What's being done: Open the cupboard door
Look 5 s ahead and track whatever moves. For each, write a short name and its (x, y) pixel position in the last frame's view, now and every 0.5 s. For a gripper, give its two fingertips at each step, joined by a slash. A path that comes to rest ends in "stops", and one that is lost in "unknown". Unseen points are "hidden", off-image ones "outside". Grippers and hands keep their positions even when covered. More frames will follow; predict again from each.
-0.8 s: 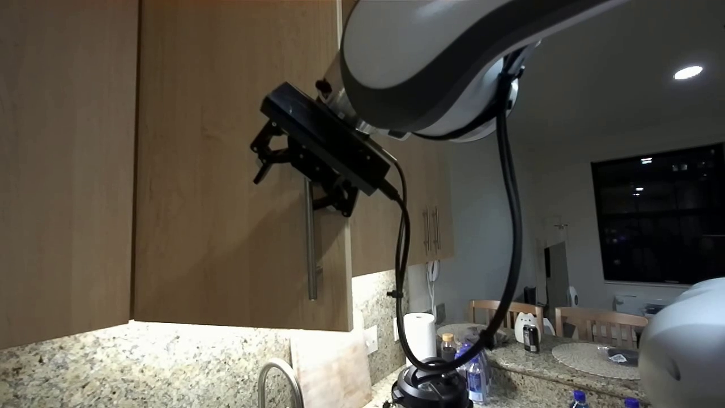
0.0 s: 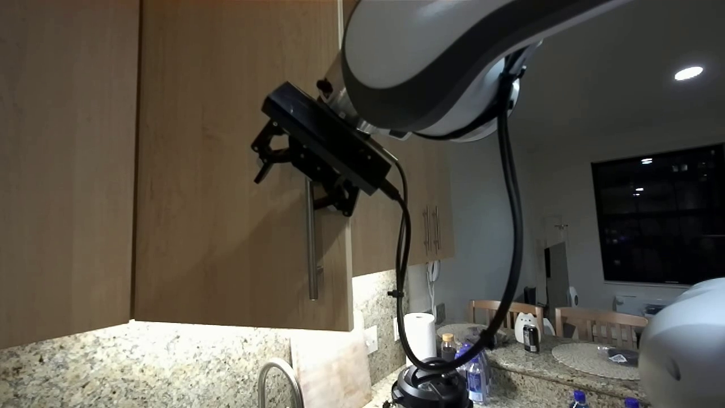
gripper: (309, 216)/(262, 181) (327, 197)/(276, 176) (349, 153)/(301, 144) (367, 132)/(323, 123) (396, 131)/(357, 114) (423, 145)/(392, 124) (405, 167)/(373, 149) (386, 177)/(353, 162) (369, 179)/(335, 165) (361, 173)/(325, 159) (336, 160)/(296, 145)

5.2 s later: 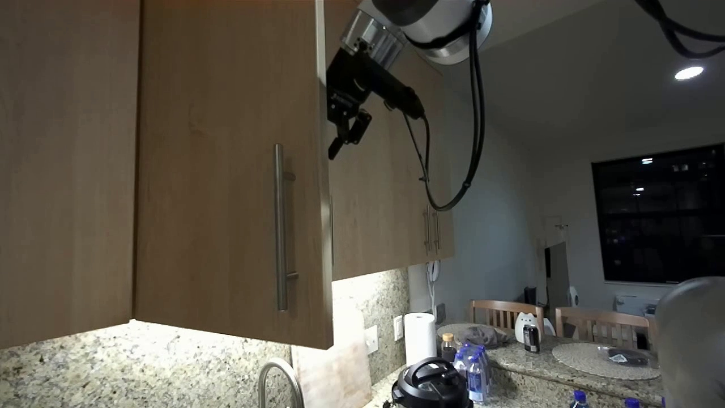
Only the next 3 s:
gripper: (328, 156)/(287, 141) (306, 151)/(260, 134) (326, 158)/(284, 147) (375, 174)/(340, 171) (407, 196)/(383, 196) (420, 210)/(405, 212) (426, 193)/(415, 193)

